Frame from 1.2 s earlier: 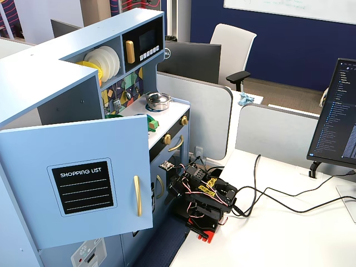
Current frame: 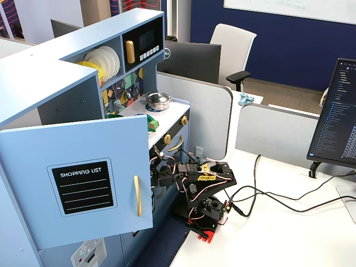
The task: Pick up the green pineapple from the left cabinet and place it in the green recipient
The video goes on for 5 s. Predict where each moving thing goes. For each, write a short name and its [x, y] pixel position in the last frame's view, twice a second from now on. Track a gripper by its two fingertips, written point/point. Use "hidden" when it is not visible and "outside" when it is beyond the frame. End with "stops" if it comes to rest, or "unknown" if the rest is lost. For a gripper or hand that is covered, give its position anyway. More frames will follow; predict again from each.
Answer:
black robot gripper: [132, 179]/[133, 181] [123, 184]/[130, 176] [114, 188]/[122, 178] [108, 188]/[114, 180] [107, 184]/[111, 178] [114, 174]/[118, 169] [121, 165]/[125, 159] [120, 148]/[126, 142] [115, 126]/[122, 120] [109, 117]/[116, 110] [117, 122]/[124, 113]

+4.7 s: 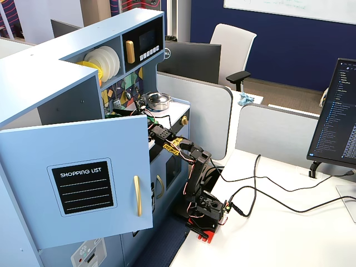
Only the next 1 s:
black robot gripper: [106, 118]/[113, 110] [125, 125]/[132, 116] [147, 177]/[150, 175]

